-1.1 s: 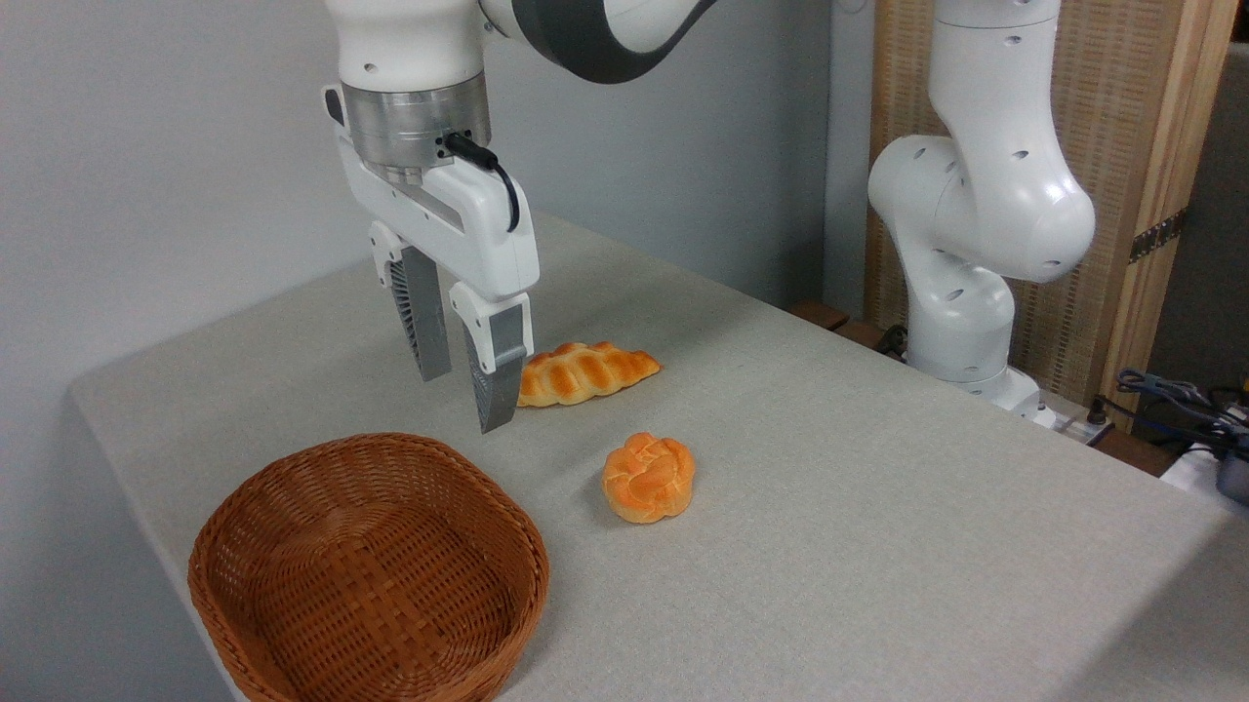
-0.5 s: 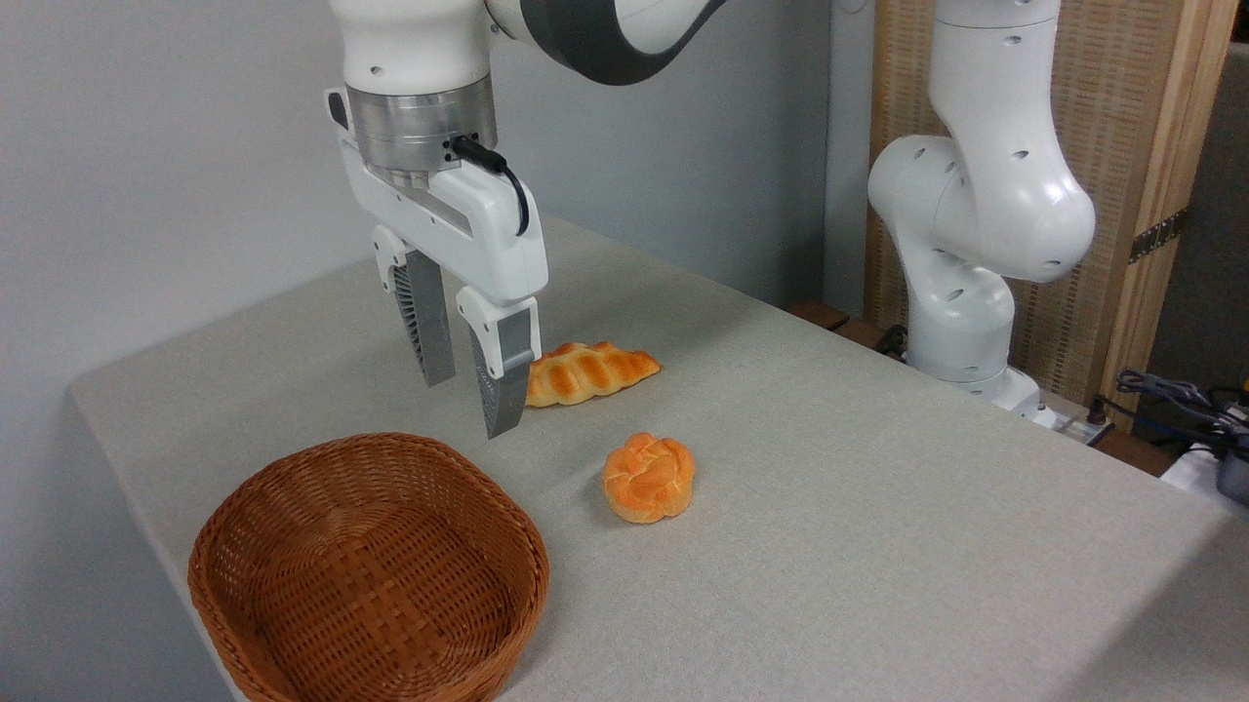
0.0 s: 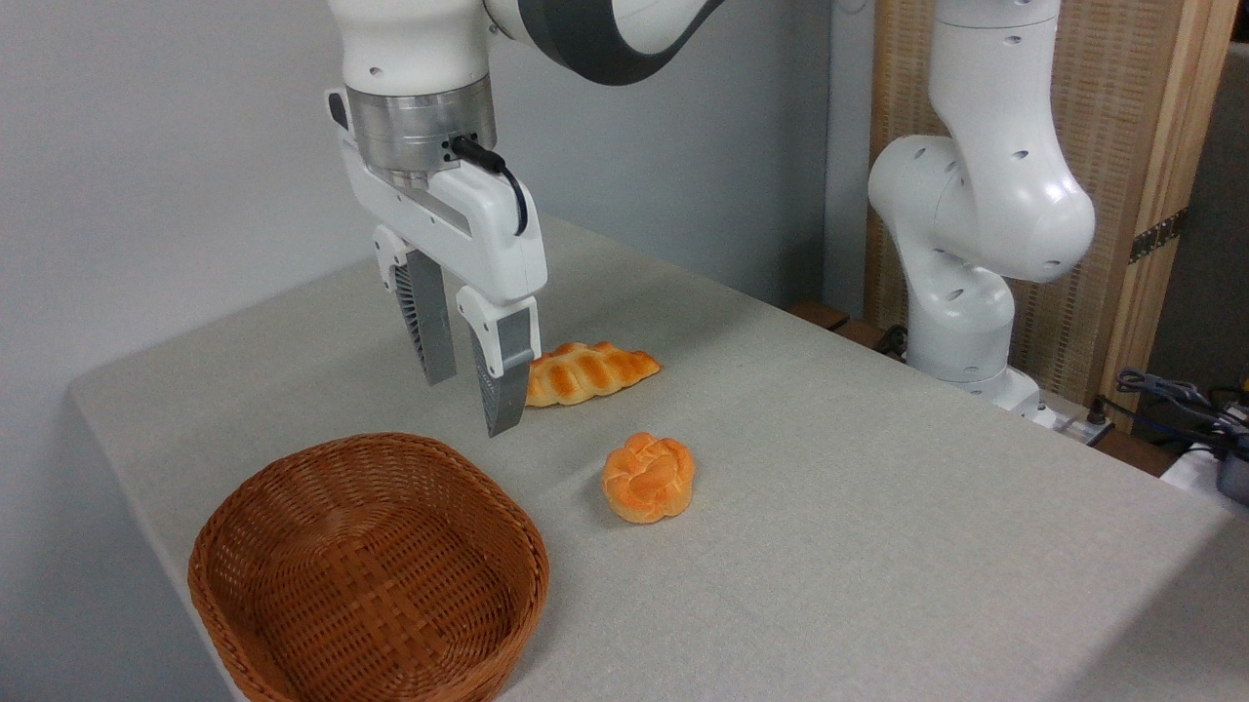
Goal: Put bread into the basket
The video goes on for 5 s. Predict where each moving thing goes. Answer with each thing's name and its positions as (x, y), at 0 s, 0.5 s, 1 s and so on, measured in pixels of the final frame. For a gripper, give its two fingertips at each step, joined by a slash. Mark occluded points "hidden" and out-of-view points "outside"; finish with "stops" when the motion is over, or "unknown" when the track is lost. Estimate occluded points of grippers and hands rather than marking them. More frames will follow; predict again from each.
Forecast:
long croissant bread: (578, 374) (578, 374) (578, 374) (578, 374) (578, 374) (578, 374) (578, 374) (578, 374) (544, 363) (486, 349) (411, 376)
robot gripper: (502, 431)/(441, 380) (521, 421)/(474, 374) (548, 390)/(521, 351) (571, 371)/(555, 337) (580, 386)/(570, 345) (578, 400)/(566, 355) (574, 397)/(566, 358) (574, 394)/(566, 361) (540, 374)/(534, 351) (486, 357)/(479, 335) (418, 383)/(408, 359)

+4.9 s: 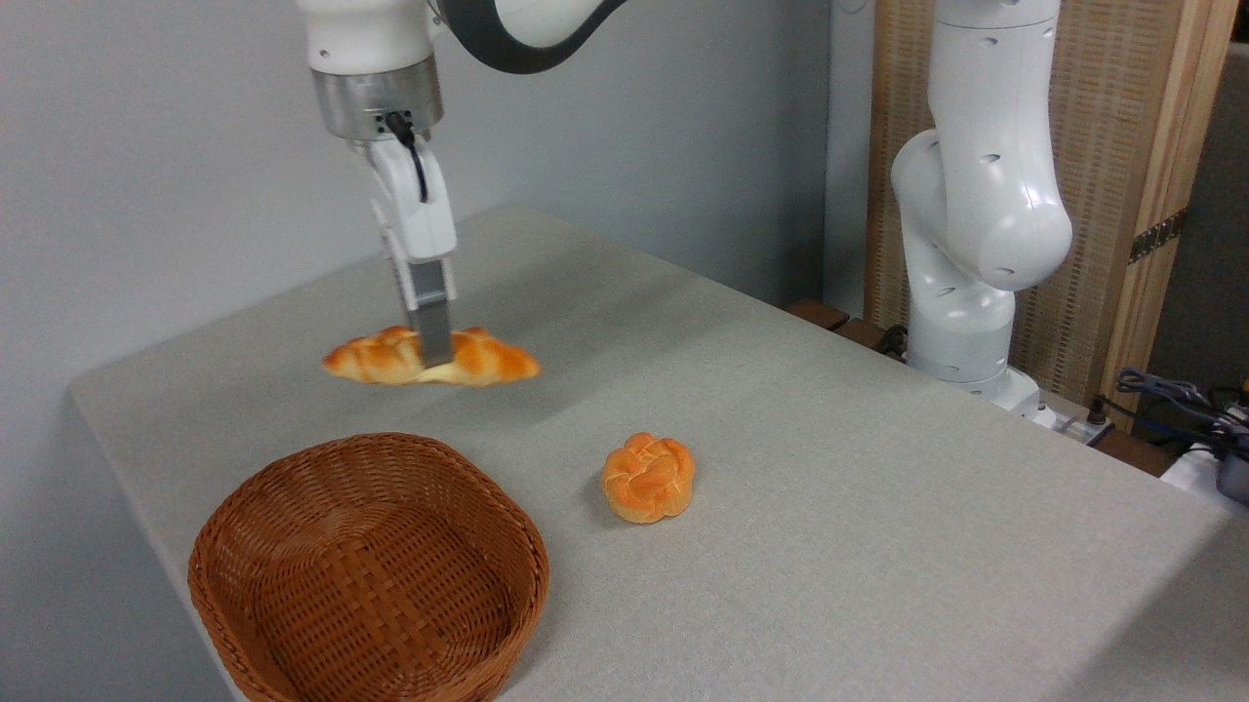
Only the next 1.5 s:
long croissant bread: (431, 357) (330, 450) (327, 509) (336, 548)
robot gripper: (437, 365)/(427, 341) (343, 456)/(332, 429) (338, 477)/(315, 433) (332, 481)/(304, 430)

